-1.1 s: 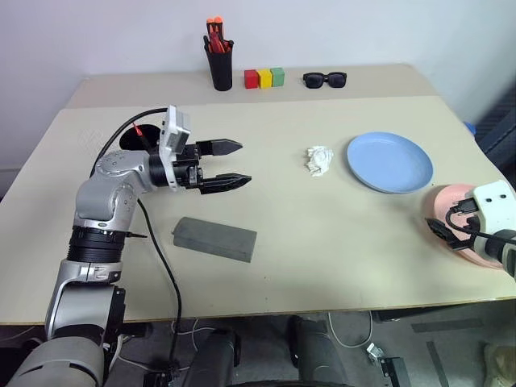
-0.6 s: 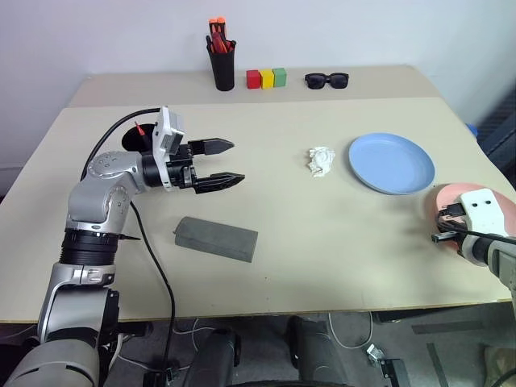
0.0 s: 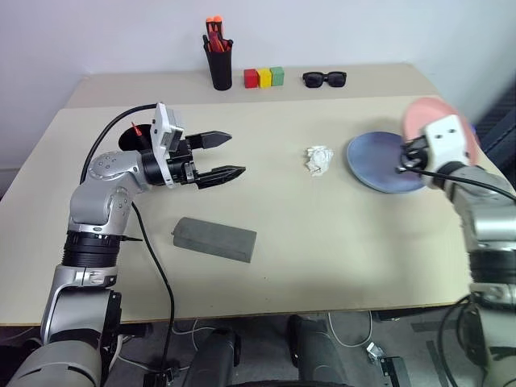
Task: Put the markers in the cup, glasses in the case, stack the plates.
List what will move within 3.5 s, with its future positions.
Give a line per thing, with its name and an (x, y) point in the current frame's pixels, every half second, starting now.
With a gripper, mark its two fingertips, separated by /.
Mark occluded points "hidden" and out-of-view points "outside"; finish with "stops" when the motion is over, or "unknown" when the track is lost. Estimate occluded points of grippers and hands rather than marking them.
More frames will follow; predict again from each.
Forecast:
pink plate: (440, 135) (390, 155) (390, 158) (387, 156) (387, 156) (387, 156) (393, 158) (397, 160)
crumpled white tissue: (319, 160) (319, 160) (316, 159) (335, 148) (395, 127) (397, 156) (401, 158) (405, 160)
left gripper: (232, 136)/(246, 168) (221, 138)/(237, 170) (217, 140)/(235, 172) (214, 143)/(232, 174) (213, 143)/(232, 173) (214, 141)/(234, 172) (205, 169)/(223, 202) (202, 189)/(217, 225)
right gripper: (407, 149)/(414, 142) (348, 155)/(365, 143) (310, 156)/(336, 140) (325, 158)/(341, 145) (386, 139)/(401, 131) (364, 140)/(394, 126) (335, 189)/(350, 157) (324, 227)/(330, 185)

